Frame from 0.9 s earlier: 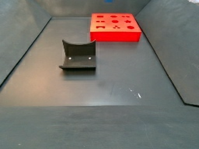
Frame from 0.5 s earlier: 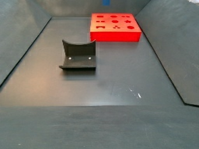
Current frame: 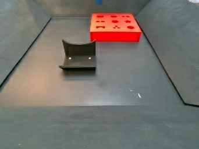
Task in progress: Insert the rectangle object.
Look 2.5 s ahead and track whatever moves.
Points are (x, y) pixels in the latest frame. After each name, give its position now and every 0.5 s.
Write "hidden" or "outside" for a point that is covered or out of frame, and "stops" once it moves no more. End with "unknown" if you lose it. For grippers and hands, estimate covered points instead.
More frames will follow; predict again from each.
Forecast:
blue rectangular peg: (99, 2) (98, 2) (99, 6) (100, 8) stops

